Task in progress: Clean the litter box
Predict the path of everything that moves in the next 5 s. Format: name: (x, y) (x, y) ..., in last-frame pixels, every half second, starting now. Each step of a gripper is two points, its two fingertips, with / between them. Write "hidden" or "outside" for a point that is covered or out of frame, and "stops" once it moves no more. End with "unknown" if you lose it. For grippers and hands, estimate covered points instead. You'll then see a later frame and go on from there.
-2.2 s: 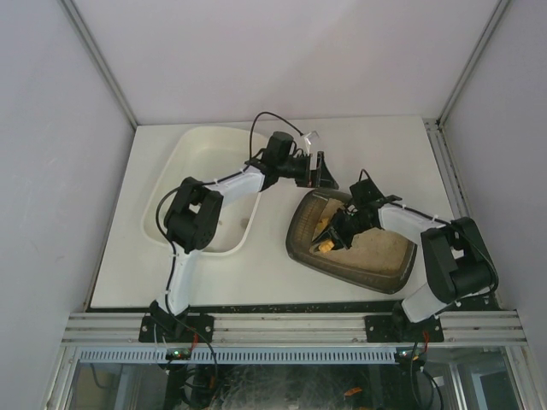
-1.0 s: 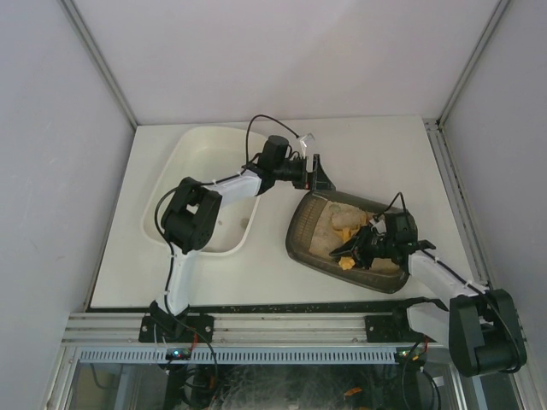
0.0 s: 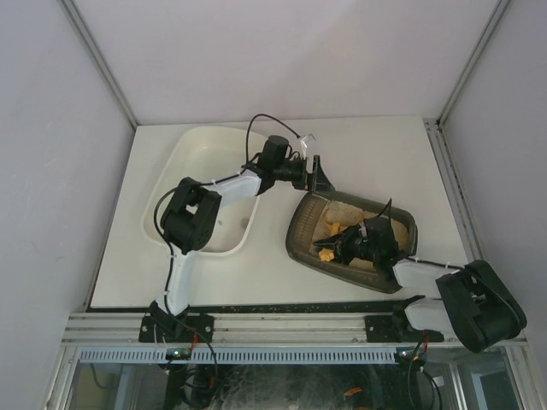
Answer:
yellow slotted litter scoop: (335, 224) (327, 224) (333, 224) (354, 227) (358, 230) (357, 232) (356, 232) (352, 234) (345, 236) (343, 238) (342, 240)
grey litter clump: hidden hidden hidden (352, 206) (355, 208) (352, 212) (350, 213) (344, 214) (335, 217) (331, 218) (327, 220)
robot's left gripper: (320, 188)/(334, 190) (318, 190)/(332, 192) (316, 190)/(330, 194) (315, 191)/(330, 194) (316, 192)/(330, 196) (316, 193)/(330, 197) (316, 193)/(330, 198) (316, 194)/(330, 198) (315, 194)/(329, 198) (305, 201)/(322, 205) (293, 200)/(312, 206)
robot's right gripper: (314, 244)/(315, 247) (305, 236)/(305, 239) (311, 235)/(311, 238) (329, 245)/(329, 248) (331, 251)/(332, 254) (331, 258)/(333, 261) (331, 259)/(332, 262) (330, 262)/(331, 265) (326, 267)/(327, 269) (325, 271)/(326, 273) (327, 278)/(328, 280)

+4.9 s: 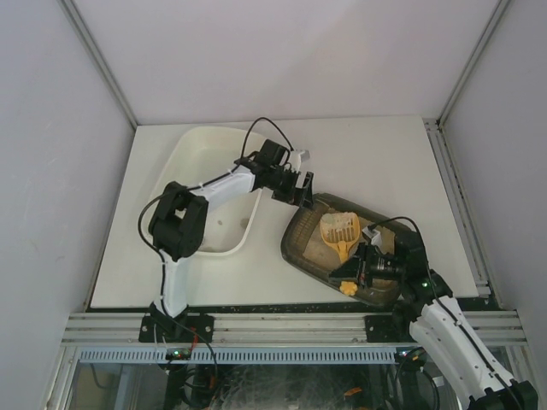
yellow slotted litter scoop: (342, 240) (345, 236) (349, 229) (350, 229) (351, 227) (356, 222) (298, 193) (225, 197) (214, 206) (231, 202) (296, 179)
grey litter clump: (327, 220) (331, 220) (338, 222) (340, 222) (344, 217) (360, 214) (299, 187) (224, 190) hidden (176, 216) (177, 219)
robot's left gripper: (295, 203)/(314, 209) (260, 183)/(280, 195) (220, 202)/(242, 222) (198, 217)/(223, 237) (203, 222)/(226, 242) (188, 214)/(214, 230) (101, 204)/(132, 193) (96, 219)/(121, 202) (101, 218)/(129, 203) (111, 215)/(140, 202) (141, 182)/(173, 180)
robot's right gripper: (327, 277)/(328, 279) (329, 279)/(330, 280) (330, 272)/(331, 272) (327, 273)/(328, 274) (328, 265)/(329, 266) (332, 259)/(333, 260) (283, 230)/(286, 230) (237, 231)/(241, 229) (246, 237)/(249, 234) (253, 233)/(255, 230) (310, 224)/(314, 221)

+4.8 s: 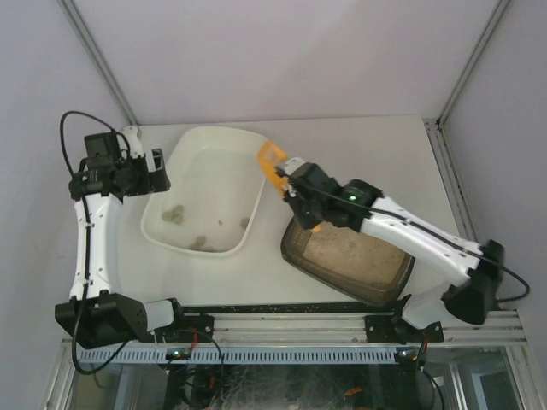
yellow slotted litter scoop: (280, 174) (329, 189) (357, 216) (363, 221) (383, 209) (390, 208) (390, 207) (384, 219) (367, 244) (353, 255) (352, 234)
dark litter box with sand: (349, 249) (349, 249) (349, 249) (349, 249) (349, 249) (349, 249) (349, 249) (342, 243) (337, 238) (338, 234) (337, 230)
robot's left gripper: (136, 189)/(167, 184) (207, 160)/(236, 168) (256, 181)/(282, 187) (278, 184)/(301, 194) (303, 214)/(323, 231) (301, 206)/(321, 225) (295, 209)/(314, 229) (298, 200)/(314, 221) (315, 175)/(326, 199) (335, 162)/(345, 186) (282, 151)/(306, 160)
robot's right gripper: (297, 220)/(301, 218) (339, 226)/(343, 225) (365, 266)/(370, 265) (358, 257)/(362, 258) (369, 249)/(373, 251) (379, 251)/(384, 253) (379, 250)/(383, 251) (373, 257)/(377, 258) (366, 282)/(370, 283) (351, 298)/(356, 299) (341, 273)/(345, 274)

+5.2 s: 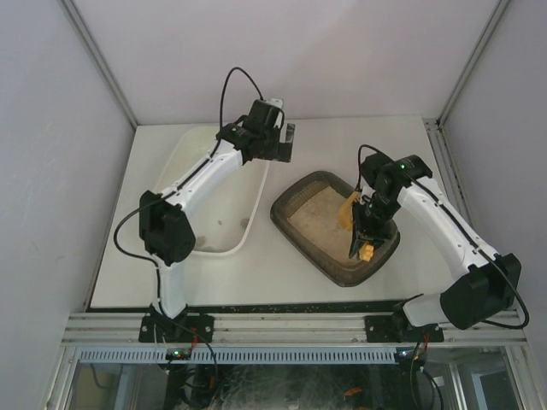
yellow slotted litter scoop: (353, 219) (357, 219) (359, 219) (370, 219) (399, 220) (391, 231) (382, 242) (363, 247) (347, 234) (341, 213) (338, 211)
dark litter box with sand: (335, 228) (335, 228) (335, 228) (335, 228) (335, 228) (333, 231) (332, 235) (329, 235) (324, 238) (314, 243) (320, 239)
robot's left gripper: (259, 152)/(287, 156) (239, 194)/(267, 199) (255, 226)/(275, 245) (308, 230)/(309, 251) (317, 248)/(310, 257) (310, 252)/(310, 252) (296, 245)/(296, 245) (293, 244)/(293, 244) (292, 245)/(292, 245) (275, 256)/(275, 256) (298, 242)/(282, 253)
robot's right gripper: (353, 256)/(357, 257) (367, 252)/(372, 252) (365, 261)/(369, 261) (372, 259)/(376, 258) (387, 267)/(392, 268) (387, 270)/(392, 271) (372, 288)/(376, 289) (356, 292)/(360, 294) (342, 281)/(347, 283) (349, 242)/(353, 242) (347, 258)/(351, 257)

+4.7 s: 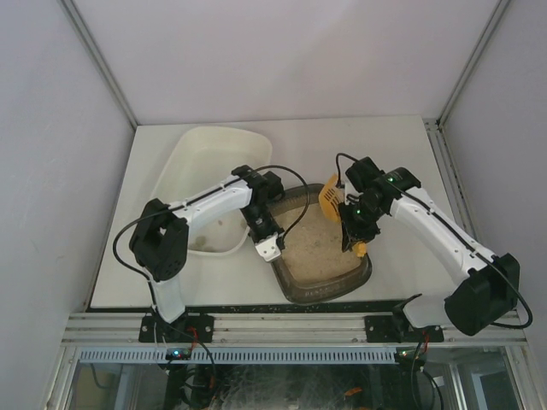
yellow slotted litter scoop: (338, 208) (338, 213) (336, 215) (325, 194) (330, 217) (336, 243) (328, 252) (319, 251) (316, 246) (318, 232) (327, 227)
dark litter box with sand: (314, 243) (326, 234) (330, 231) stops
robot's left gripper: (279, 254)/(277, 255) (311, 230)/(287, 248) (290, 155)/(284, 186) (217, 137)/(244, 151) (223, 151)/(251, 146) (239, 172)/(260, 158) (243, 172)/(265, 156) (242, 175)/(263, 160) (239, 174)/(262, 160) (240, 177)/(263, 163) (241, 178)/(264, 166)
robot's right gripper: (345, 249)/(349, 249) (351, 258)/(355, 257) (349, 246)/(353, 245) (339, 239)/(343, 237) (340, 243)/(344, 242) (349, 286)/(354, 285) (338, 282)/(343, 282) (324, 280)/(328, 279) (316, 274)/(320, 275) (312, 263)/(315, 266) (321, 262)/(324, 264)

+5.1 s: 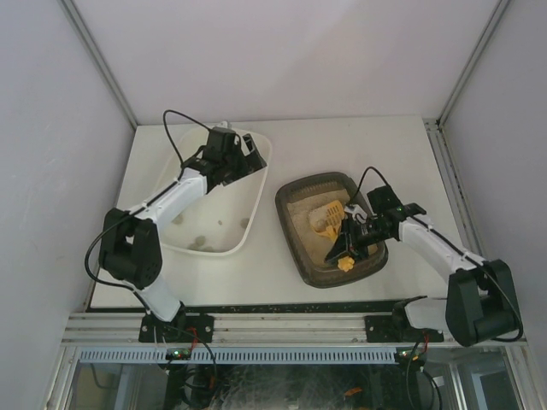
yellow slotted litter scoop: (331, 227) (344, 232) (347, 221) (346, 223) (348, 225) (356, 220) (345, 221) (312, 185) (247, 182) (224, 212) (232, 196)
grey litter clump: (320, 225) (334, 228) (337, 217) (337, 219) (338, 222) (347, 214) (335, 214) (303, 184) (250, 172) hidden hidden
robot's left gripper: (241, 175)/(265, 164) (237, 174)/(263, 169) (235, 178)/(261, 174) (233, 179)/(261, 177) (235, 179)/(262, 178) (235, 179)/(262, 179) (234, 179)/(262, 179) (213, 127)/(241, 123) (142, 109)/(164, 90) (125, 115)/(145, 94) (128, 123)/(149, 103)
robot's right gripper: (326, 261)/(328, 263) (336, 272)/(338, 274) (335, 259)/(337, 261) (334, 263)/(336, 264) (333, 265)/(334, 267) (334, 263)/(335, 265) (332, 257)/(334, 259) (307, 228)/(309, 230) (260, 225)/(262, 223) (262, 240)/(264, 236) (277, 217)/(279, 213)

